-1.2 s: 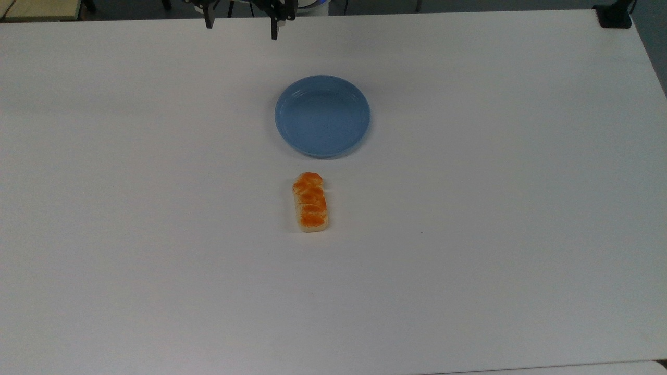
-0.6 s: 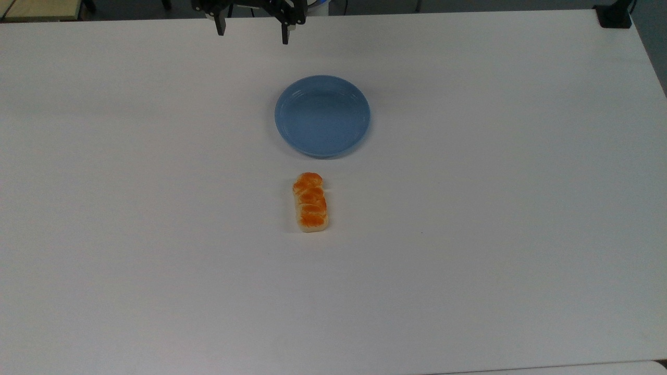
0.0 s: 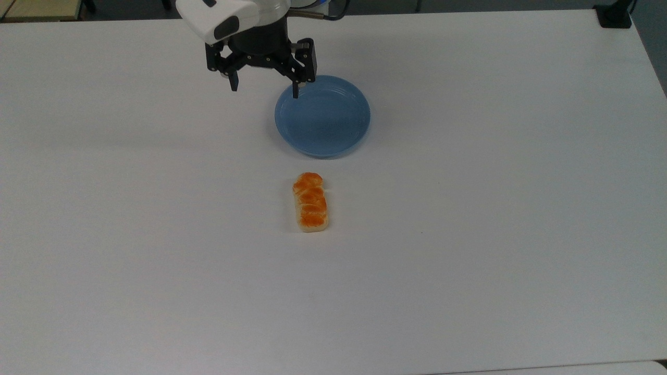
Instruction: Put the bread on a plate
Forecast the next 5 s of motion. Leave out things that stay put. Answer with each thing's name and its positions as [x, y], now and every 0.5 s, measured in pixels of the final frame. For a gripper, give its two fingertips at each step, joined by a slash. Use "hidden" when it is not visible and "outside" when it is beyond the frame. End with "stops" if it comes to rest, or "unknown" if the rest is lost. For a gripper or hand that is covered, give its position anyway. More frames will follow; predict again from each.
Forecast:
golden bread loaf: [311, 202] [311, 202] [311, 202] [310, 202] [309, 200] [312, 175] [313, 117] [322, 111] stops
gripper: [238, 87]/[293, 93] [244, 132]/[297, 137] [265, 175]/[315, 178] [282, 204]/[329, 207] [301, 216]/[327, 217] [304, 187]/[324, 189] [305, 125]/[324, 127] [318, 126]/[335, 127] [308, 126]/[344, 128] [294, 102]/[342, 104] [261, 45]/[317, 48]

